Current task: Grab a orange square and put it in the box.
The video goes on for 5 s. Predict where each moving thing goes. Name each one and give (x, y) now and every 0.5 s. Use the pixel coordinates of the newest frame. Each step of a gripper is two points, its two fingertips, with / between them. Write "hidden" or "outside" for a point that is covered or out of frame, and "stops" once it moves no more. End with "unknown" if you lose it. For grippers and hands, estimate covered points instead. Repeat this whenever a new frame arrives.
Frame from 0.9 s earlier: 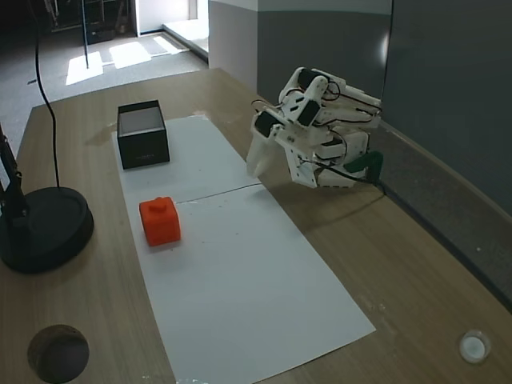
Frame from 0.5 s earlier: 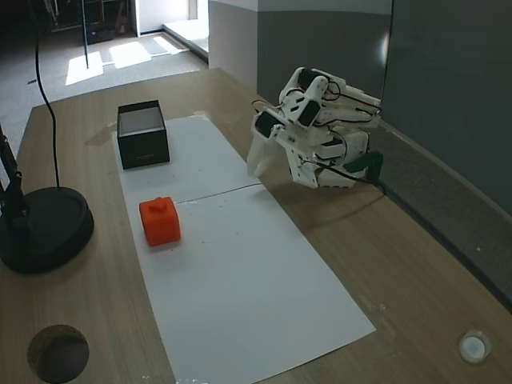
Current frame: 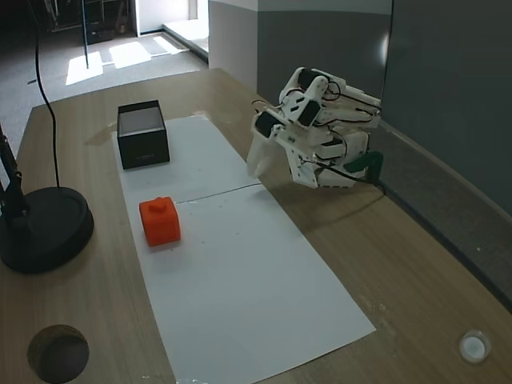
white robot gripper: (250, 174)/(255, 176) (250, 174)/(255, 176) (250, 174)/(255, 176) (250, 174)/(255, 176) (250, 174)/(255, 176) (238, 165)/(245, 169) (212, 134)/(231, 152) (168, 156)/(210, 167) (141, 183)/(191, 183) (133, 213)/(183, 205) (146, 225)/(185, 217)

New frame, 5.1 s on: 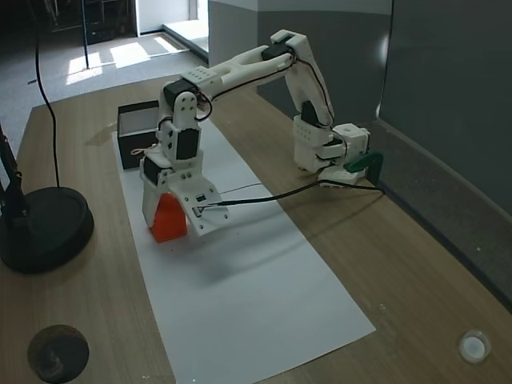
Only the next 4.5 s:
orange cube: (167, 218) (156, 185) (136, 81) (140, 105) (138, 119) stops
white robot gripper: (150, 226)/(186, 219) (138, 193)/(174, 188) (123, 78)/(150, 85) (127, 102)/(154, 109) (122, 111)/(155, 119) (146, 98)/(154, 99) (203, 83)/(209, 85) (234, 90)/(237, 96) (226, 100)/(227, 106) (228, 154)/(232, 157)

